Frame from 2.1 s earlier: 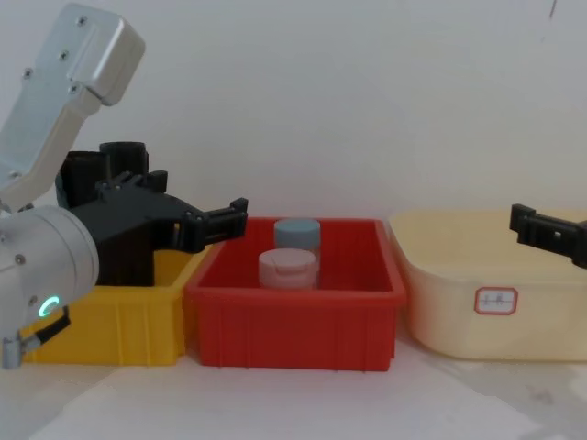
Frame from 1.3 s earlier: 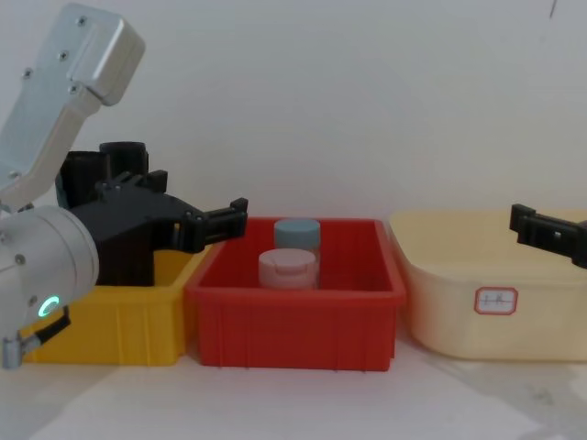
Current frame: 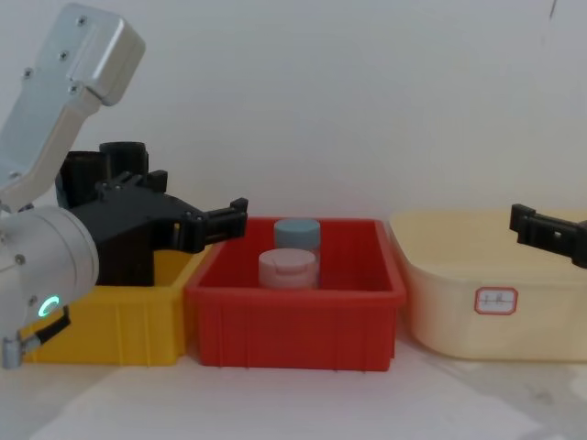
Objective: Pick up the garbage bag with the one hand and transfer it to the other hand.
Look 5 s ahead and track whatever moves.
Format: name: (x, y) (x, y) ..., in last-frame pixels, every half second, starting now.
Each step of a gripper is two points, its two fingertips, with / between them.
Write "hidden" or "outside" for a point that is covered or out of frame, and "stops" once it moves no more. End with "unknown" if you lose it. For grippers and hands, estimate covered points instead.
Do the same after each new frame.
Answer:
robot's right gripper: (515, 212)/outside (513, 207)/outside (485, 160)/(557, 148) (435, 123)/(491, 113) (371, 112)/(414, 105) (287, 132)/(320, 125) (269, 142)/(300, 128) (299, 155)/(330, 141) (306, 194)/(338, 179) (297, 219)/(328, 202) (290, 237)/(320, 218)

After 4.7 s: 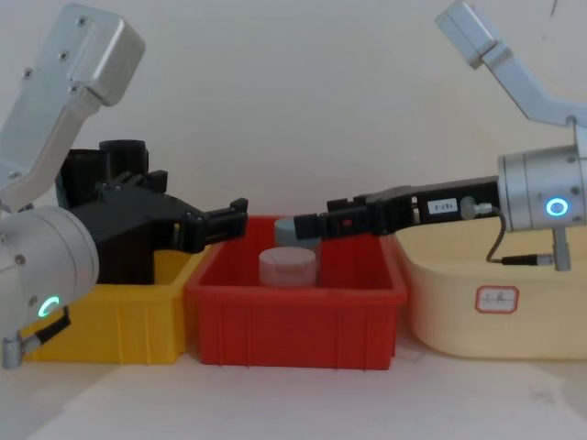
robot's left gripper: (170, 176)/(246, 207) (170, 176)/(246, 207) (170, 176)/(246, 207) (170, 176)/(246, 207) (170, 176)/(246, 207) (170, 176)/(246, 207) (170, 176)/(246, 207) (170, 176)/(246, 207) (150, 124)/(229, 153) (78, 31)/(158, 57) (21, 50)/(98, 71)
robot's right gripper: (295, 226)/(326, 208) (284, 243)/(315, 224) (271, 253)/(300, 234) (265, 260)/(295, 239) (261, 266)/(291, 245) (260, 269)/(291, 248) (264, 265)/(284, 252) stops

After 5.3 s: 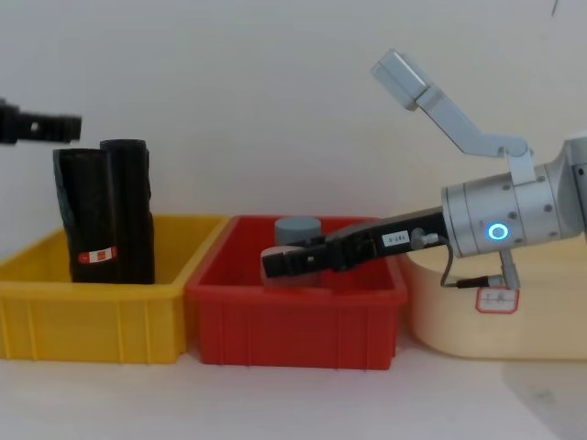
pink-lidded toothpick jar: (293, 293) (293, 293) (293, 293) (293, 293) (293, 293) (293, 293) (293, 293) (293, 293) (302, 274) (324, 226) (356, 177)
robot's left gripper: (9, 106)/(81, 127) (7, 178)/(73, 201) (35, 197)/(93, 222) (37, 212)/(93, 235) (56, 223)/(109, 245) (84, 222)/(132, 242) (98, 226)/(145, 246) (108, 230)/(147, 246) (116, 233)/(140, 243) stops
robot's right gripper: (264, 266)/(284, 252) (264, 266)/(284, 252) (264, 266)/(284, 252) (264, 266)/(284, 252) (264, 266)/(284, 252) (264, 265)/(284, 252) (264, 266)/(284, 252) (264, 266)/(284, 252) (264, 265)/(285, 252) (278, 215)/(300, 201) (326, 148)/(351, 133)

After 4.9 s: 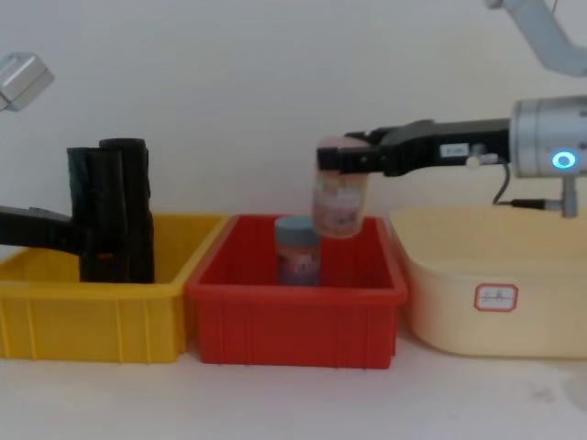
black garbage bag roll: (102, 234) (102, 234) (102, 234) (102, 231) (101, 217) (101, 151) (116, 51) (159, 0) (236, 15) (262, 31) (266, 34)
pink-lidded toothpick jar: (341, 187) (415, 143) (491, 151) (527, 237) (515, 252) stops
robot's left gripper: (118, 234)/(139, 243) (118, 234)/(139, 243) (118, 234)/(139, 243) (118, 234)/(139, 243) (118, 232)/(139, 240) (121, 153)/(142, 160) (136, 48)/(154, 53) outside (255, 9)/(267, 9) (283, 30)/(295, 30) (288, 34)/(299, 34)
robot's right gripper: (317, 157)/(341, 142) (389, 114)/(418, 97) (469, 106)/(502, 89) (505, 125)/(549, 102) (514, 132)/(567, 106) (518, 134)/(571, 108) (511, 132)/(562, 104) (465, 139)/(507, 110) (414, 142)/(451, 114) (404, 122)/(442, 99) (411, 95)/(448, 83)

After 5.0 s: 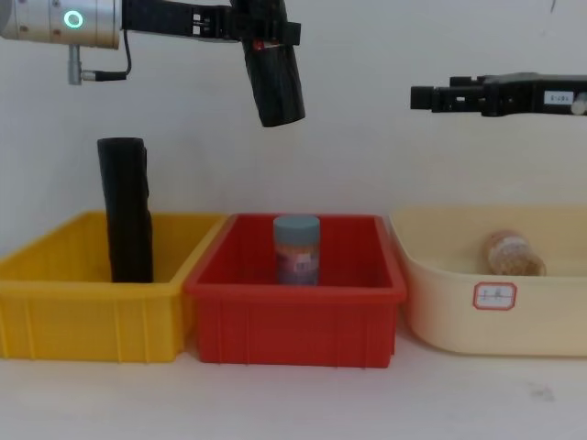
robot's right gripper: (411, 95)/(448, 83) (399, 77)/(434, 69) (379, 61)/(415, 52) (364, 30)/(399, 23) (346, 15)/(382, 10) (327, 3)/outside outside outside outside outside outside

